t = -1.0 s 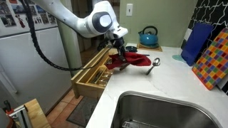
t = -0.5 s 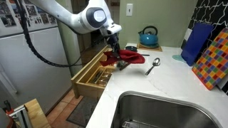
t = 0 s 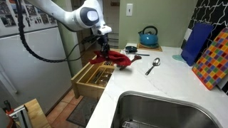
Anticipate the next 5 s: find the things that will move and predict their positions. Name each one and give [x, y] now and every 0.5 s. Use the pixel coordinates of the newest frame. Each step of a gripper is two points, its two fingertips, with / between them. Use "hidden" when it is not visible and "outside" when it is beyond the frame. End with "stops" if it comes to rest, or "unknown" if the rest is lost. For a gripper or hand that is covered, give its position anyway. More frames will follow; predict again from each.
red cloth: [111, 58] [98, 62] [92, 67] [98, 74] [101, 79] [101, 79] [101, 78] stops
gripper: [109, 60]/[110, 60] [94, 62]/[95, 62] [91, 68]/[91, 68] [100, 76]/[100, 75] [106, 80]/[106, 79] [107, 80]/[107, 79] [107, 78]/[108, 75] [104, 71]/[105, 66] [100, 61]/[97, 57] [93, 62]/[87, 59] [92, 69]/[84, 66]

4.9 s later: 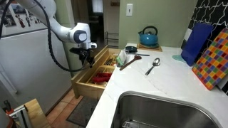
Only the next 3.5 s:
red cloth: [102, 78] [105, 78] [108, 79] hidden hidden hidden hidden hidden
wooden drawer: [99, 73] [102, 73] [106, 74] [113, 75] [118, 76] [119, 76] stops
gripper: [91, 67]/[84, 65] [93, 69]/[85, 68] [100, 68]/[92, 69] [106, 70]/[99, 71] [107, 68]/[100, 68] [104, 63]/[101, 62] [101, 58]/[102, 56] [100, 54]/[103, 51]

